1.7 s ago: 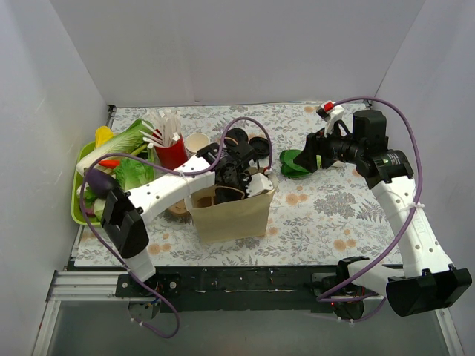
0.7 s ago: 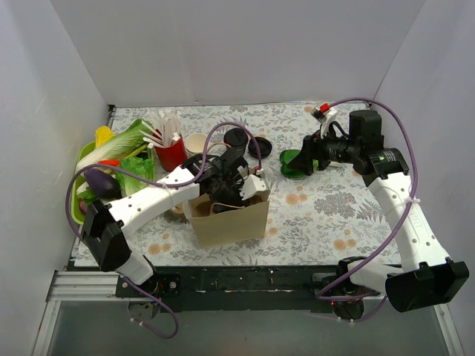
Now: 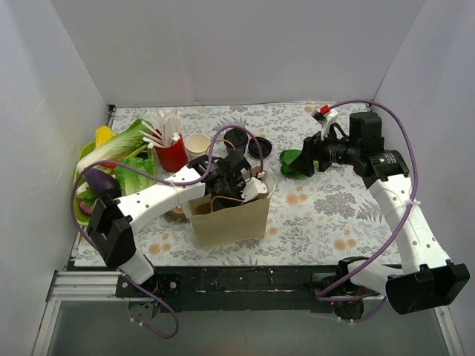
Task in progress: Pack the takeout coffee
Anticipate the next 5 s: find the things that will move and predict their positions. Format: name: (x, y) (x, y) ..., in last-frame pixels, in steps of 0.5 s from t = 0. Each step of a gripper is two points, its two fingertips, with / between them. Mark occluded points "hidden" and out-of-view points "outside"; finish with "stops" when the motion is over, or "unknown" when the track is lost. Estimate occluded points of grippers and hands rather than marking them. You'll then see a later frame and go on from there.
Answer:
brown paper bag: (230, 213) (230, 213) (231, 213) (232, 209) (232, 206) (230, 205) (238, 204) (247, 203) (256, 200) (259, 195) (259, 194)
brown cardboard cup carrier: (227, 209) (228, 210) (228, 210) hidden hidden hidden hidden (250, 210) (254, 207) (258, 203) (258, 202)
robot's left gripper: (225, 211)/(228, 220) (226, 211)/(229, 219) (225, 213)/(228, 222) (221, 209)/(229, 224) (228, 197)/(238, 217) (231, 144)/(246, 171) (194, 177)/(210, 196) (218, 200)/(219, 201) (234, 184)/(235, 185) (231, 167)/(245, 185) (219, 137)/(239, 157)
robot's right gripper: (289, 165)/(301, 155) (289, 165)/(302, 155) (290, 165)/(303, 155) (291, 164)/(304, 154) (291, 164)/(304, 154) (281, 164)/(292, 153) (253, 175)/(261, 160) (269, 172)/(269, 172) (283, 166)/(283, 166) (284, 174)/(298, 156) (280, 156)/(291, 133)

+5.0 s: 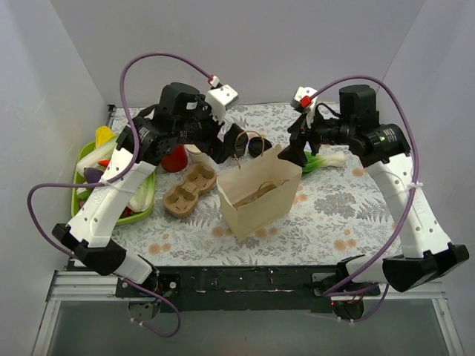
brown paper bag: (259, 194) (259, 194) (263, 196) (275, 199) (281, 212) (283, 225) (284, 213) (291, 195) (290, 185) (294, 180) (302, 178)
brown cardboard cup carrier: (258, 202) (258, 202) (261, 203) (271, 202) (276, 207) (276, 216) (277, 211) (289, 196) (294, 190) (295, 190) hidden
robot's left gripper: (215, 131)/(236, 150) (188, 114)/(215, 127) (191, 117)/(217, 129) (199, 122)/(223, 134) (202, 128)/(224, 140) (204, 138)/(225, 149) (208, 139)/(226, 158) (222, 129)/(236, 149) (228, 121)/(242, 140) (230, 125)/(243, 143) (231, 129)/(243, 145)
robot's right gripper: (278, 154)/(288, 131) (261, 157)/(260, 136) (257, 162)/(257, 162) (284, 173)/(284, 173) (290, 190)/(290, 190) (293, 215)/(293, 215) (289, 208)/(289, 208) (306, 182)/(306, 182) (307, 184)/(313, 173) (306, 182)/(315, 168) (307, 171)/(324, 152)

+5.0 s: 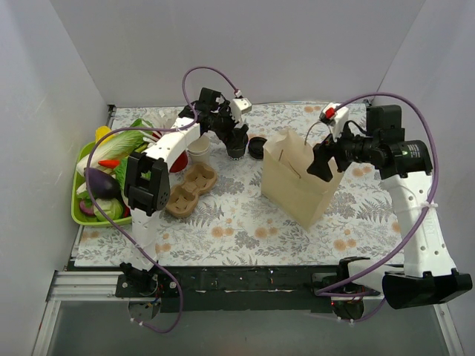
black lidded coffee cup: (236, 143) (236, 143) (236, 143) (236, 143) (236, 143) (236, 143) (236, 144) (238, 149) (242, 153) (237, 155) (231, 195)
robot's left gripper: (231, 129)/(243, 145) (234, 133)/(242, 145) (234, 135)/(246, 150) (227, 131)/(243, 145) (225, 118)/(244, 131) (226, 107)/(246, 120) (233, 113)/(250, 124) (232, 130)/(248, 140) (234, 138)/(248, 146) (230, 141)/(243, 150) (225, 173)/(232, 196)
robot's right gripper: (308, 169)/(324, 150) (311, 140)/(332, 119) (313, 108)/(339, 91) (330, 63)/(343, 74) (364, 36)/(364, 60) (357, 77)/(369, 84) (381, 82)/(417, 77) (377, 101)/(412, 96) (375, 105)/(410, 100) (372, 111)/(406, 106) (367, 115)/(399, 110)

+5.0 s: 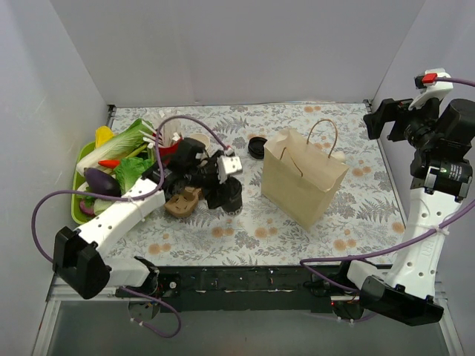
black lidded coffee cup: (231, 197) (227, 216) stops
robot's left gripper: (225, 177)/(232, 200) (225, 197)/(229, 225) (223, 196)/(228, 225) (224, 193)/(225, 221) (226, 195)/(224, 222) (227, 195)/(225, 221) (227, 195)/(226, 221) (228, 198)/(226, 224) (229, 199)/(227, 224) stops
robot's right gripper: (367, 115)/(399, 110) (356, 124)/(386, 116) (300, 158)/(314, 135) (298, 167)/(312, 144) (304, 170)/(321, 148) stops

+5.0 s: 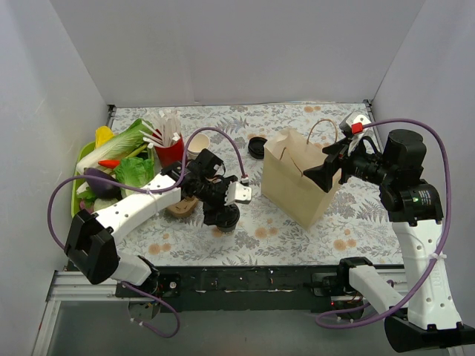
brown paper bag: (303, 178) (303, 178) (303, 178) (303, 178) (303, 178) (296, 179) (290, 180) (286, 189) (279, 190) (275, 194) (273, 195)
black lidded coffee cup: (226, 217) (224, 219) (224, 218) (231, 205) (213, 169) (220, 145) (228, 121) (258, 159) (268, 165) (263, 177) (255, 187)
brown cardboard cup carrier: hidden hidden hidden hidden hidden hidden (291, 188) (285, 197) (279, 195) (274, 196) (272, 195)
robot's left gripper: (228, 203)/(226, 225) (225, 206)/(223, 227) (223, 204)/(224, 225) (227, 191)/(232, 212) (202, 157)/(215, 177) (201, 107)/(219, 128) (210, 105)/(225, 128) (244, 137)/(249, 164) (264, 146)/(263, 173) (268, 161)/(262, 188) (262, 181)/(254, 205)
robot's right gripper: (304, 170)/(323, 149) (315, 155)/(339, 136) (318, 164)/(342, 146) (316, 165)/(336, 149) (313, 156)/(322, 147) (317, 161)/(320, 157) (310, 162)/(310, 162) (301, 166)/(301, 166) (294, 165)/(294, 165) (289, 164)/(289, 164) (284, 169)/(284, 169)

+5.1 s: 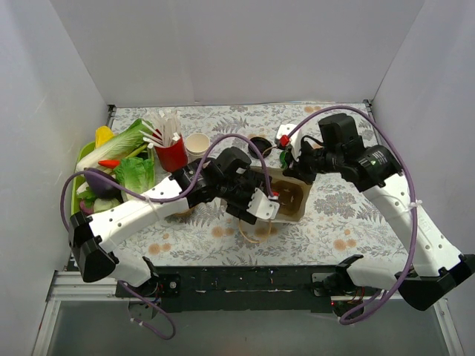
brown paper bag: (272, 195) (267, 196) (264, 197) (259, 202) (255, 204) (250, 208) (245, 210) (243, 214) (243, 213) (245, 209) (248, 208)
brown cardboard cup carrier: (272, 195) (268, 196) (266, 197) (261, 201) (257, 202) (253, 204) (250, 206) (248, 208) stops
robot's left gripper: (262, 186)/(253, 209) (263, 186)/(253, 209) (259, 187)/(249, 209) (256, 186)/(247, 209) (251, 188)/(245, 212) (242, 189)/(237, 213) (238, 193)/(232, 216) (237, 196)/(231, 219) (237, 195)/(233, 218) (240, 193)/(235, 216) (241, 197)/(236, 220)
robot's right gripper: (283, 172)/(283, 172) (276, 173)/(276, 173) (276, 172)/(276, 172) (271, 180)/(271, 180) (268, 182)/(268, 182) (261, 185)/(261, 185) (258, 186)/(258, 186) (256, 193)/(256, 193) (256, 198)/(257, 192) (260, 198)/(264, 178) (271, 174)/(280, 152)

